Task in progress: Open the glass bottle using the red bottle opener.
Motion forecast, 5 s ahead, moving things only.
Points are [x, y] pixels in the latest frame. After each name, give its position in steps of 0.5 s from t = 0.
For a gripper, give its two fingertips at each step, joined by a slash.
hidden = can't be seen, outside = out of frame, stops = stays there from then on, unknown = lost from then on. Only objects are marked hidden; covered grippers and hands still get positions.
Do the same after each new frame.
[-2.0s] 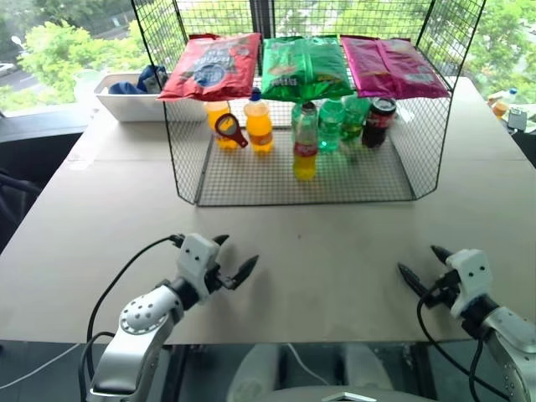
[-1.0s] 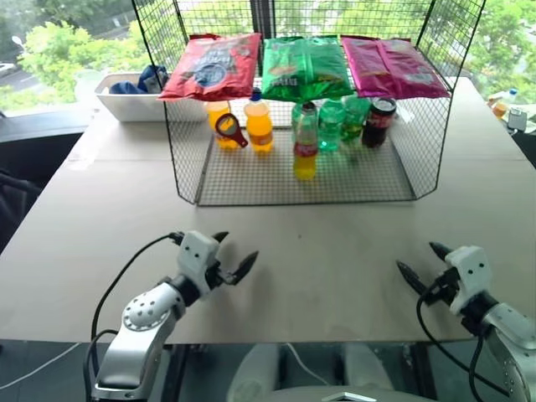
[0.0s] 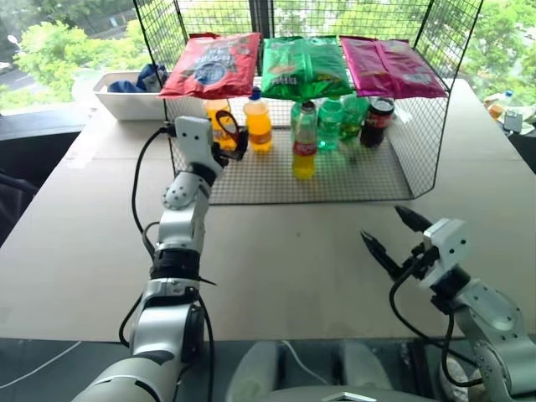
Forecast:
red bottle opener: [229, 126] [230, 122] [231, 118] [230, 114] [228, 115] [227, 120] [241, 118] [308, 201] [317, 228] [318, 233] [316, 232]
left gripper: [211, 127]/[245, 128] [219, 124]/[242, 126] [227, 121]/[239, 124] [232, 117]/[235, 121] [230, 119]/[233, 123] [229, 125]/[232, 128] [243, 123]/[247, 126] [307, 206]/[310, 209] [317, 229]/[317, 234] stops
right gripper: [360, 231]/[394, 206] [361, 231]/[396, 206] [361, 231]/[397, 207] [362, 229]/[397, 205] [344, 232]/[374, 189] [338, 233]/[367, 186] [338, 231]/[368, 186] [332, 227]/[359, 202] [321, 272]/[338, 245] [325, 269]/[337, 254] [326, 263]/[334, 256]

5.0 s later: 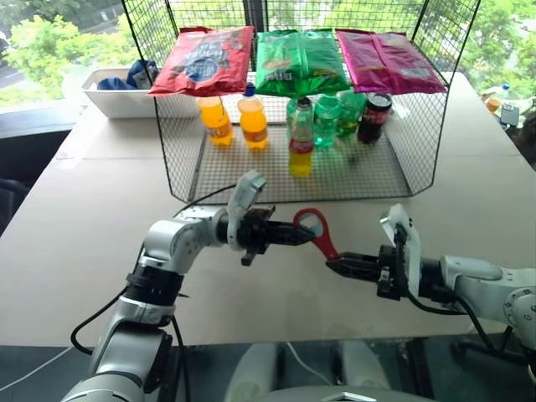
red bottle opener: [316, 232] [316, 231] [325, 238] [329, 241] [329, 241] [329, 241] [329, 240] [333, 236] [370, 210] [414, 184] [410, 184]
left gripper: [314, 233]/[315, 236] [314, 231]/[315, 234] [325, 241]/[326, 245] [327, 241]/[327, 245] [327, 241]/[327, 245] [327, 241]/[327, 245] [327, 242]/[327, 245] [329, 230]/[329, 248] [315, 181]/[324, 197] [295, 124]/[322, 135] [298, 127]/[330, 138]
right gripper: [326, 263]/[334, 256] [323, 262]/[332, 256] [313, 262]/[321, 251] [315, 279]/[321, 268] [315, 279]/[320, 268] [315, 278]/[321, 269] [318, 276]/[323, 270] [321, 272]/[325, 267] [350, 239]/[354, 236] [385, 208]/[387, 204] [382, 208]/[384, 203]

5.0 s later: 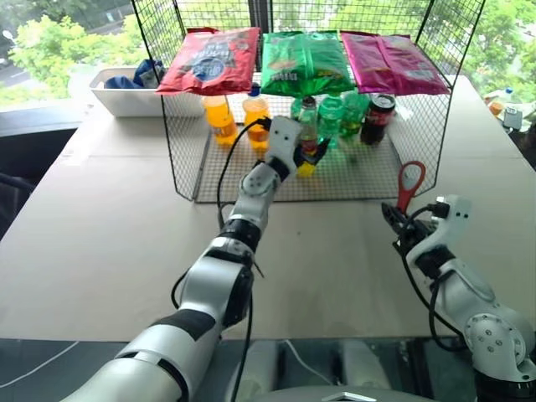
red bottle opener: [410, 184] [410, 188] [410, 186] [410, 183] [409, 180] [409, 179] [407, 178] [393, 168] [336, 159] [317, 170] [307, 171]
glass bottle of orange drink: [307, 140] [302, 141] [302, 142] [302, 164] [292, 198] [292, 200] stops
metal bottle cap: [308, 101] [303, 102] [301, 104] [302, 125] [293, 160] [294, 167] stops
left gripper: [298, 127]/[330, 138] [296, 125]/[327, 132] [293, 127]/[318, 131] [297, 143]/[327, 158] [289, 175]/[317, 193] [291, 166]/[327, 193] [287, 164]/[322, 194] [286, 174]/[316, 191] stops
right gripper: [382, 208]/[384, 203] [382, 209]/[384, 205] [382, 209]/[384, 204] [381, 206]/[384, 202] [380, 203]/[383, 199] [381, 203]/[384, 199] [379, 201]/[382, 197] [372, 193]/[375, 189] [343, 174]/[350, 168] [326, 172]/[331, 167] [313, 165]/[317, 159]

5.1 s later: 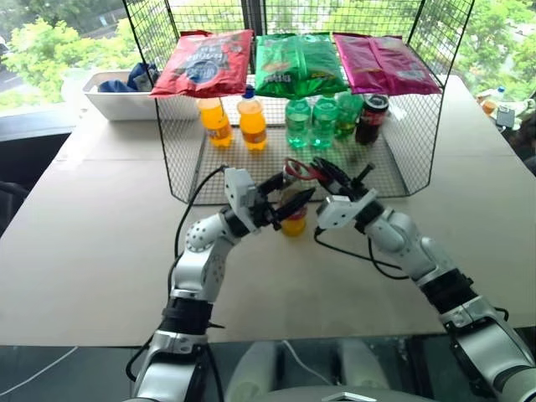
red bottle opener: [305, 171] [304, 175] [308, 168] [309, 161] [316, 146] [337, 120] [343, 129] [359, 130] [380, 147] [371, 213] [339, 249]
metal bottle cap: [291, 170] [291, 170] [295, 169] [290, 174] [277, 207] [254, 308] [239, 331] stops
left gripper: [286, 173]/[316, 188] [286, 174]/[315, 189] [288, 173]/[317, 188] [288, 173]/[318, 188] [289, 172]/[318, 188] [289, 174]/[319, 191] [287, 181]/[325, 207] [284, 179]/[320, 207] [275, 177]/[303, 208] [239, 180]/[264, 206] [218, 193]/[244, 214]
right gripper: [311, 163]/[315, 157] [307, 173]/[312, 168] [315, 155]/[319, 148] [319, 142]/[323, 134] [328, 127]/[332, 119] [349, 111]/[355, 103] [351, 125]/[358, 118] [362, 128]/[369, 122] [380, 156]/[387, 152] [370, 227]/[381, 220] [368, 255]/[400, 234]

